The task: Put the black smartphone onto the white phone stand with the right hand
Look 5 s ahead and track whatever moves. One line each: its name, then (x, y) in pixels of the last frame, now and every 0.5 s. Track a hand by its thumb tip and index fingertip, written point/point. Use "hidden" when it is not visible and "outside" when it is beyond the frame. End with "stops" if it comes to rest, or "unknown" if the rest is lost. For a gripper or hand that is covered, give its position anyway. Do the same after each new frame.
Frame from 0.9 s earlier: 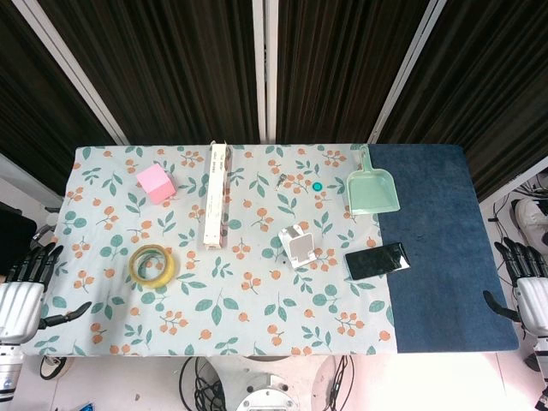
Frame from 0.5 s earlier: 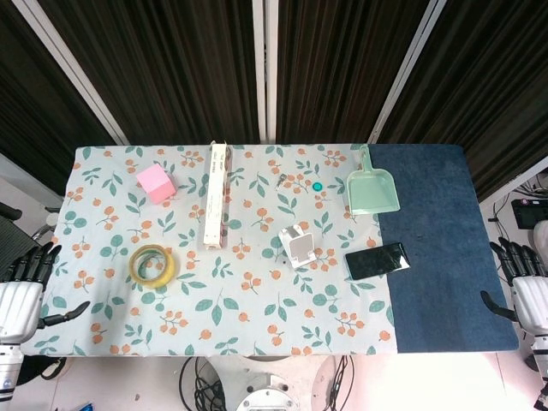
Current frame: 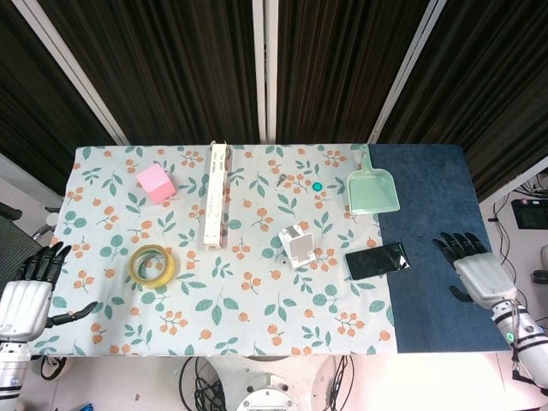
black smartphone: (377, 261) (377, 261) (377, 261) (377, 261) (377, 261) (377, 262) (374, 260) (374, 253) (356, 226) (324, 234) (313, 234)
right robot hand: (450, 287)/(432, 240) (403, 279)/(377, 239) (391, 282)/(366, 243) (389, 277)/(367, 240) (388, 275)/(369, 242) (388, 275)/(372, 246) (386, 274)/(370, 244) (386, 268)/(372, 236) (368, 235)/(352, 210) (337, 230)/(299, 220) (327, 224)/(274, 230)

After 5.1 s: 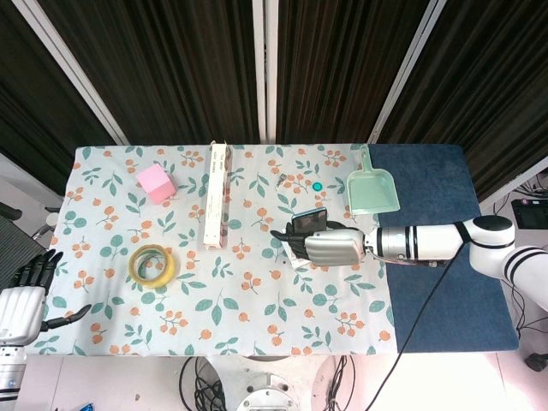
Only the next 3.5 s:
right robot hand: (326, 223)/(271, 232) (329, 224)/(278, 228) (329, 227)/(278, 230) (325, 228)/(274, 234) (324, 230)/(272, 237) (319, 229)/(268, 235) stops

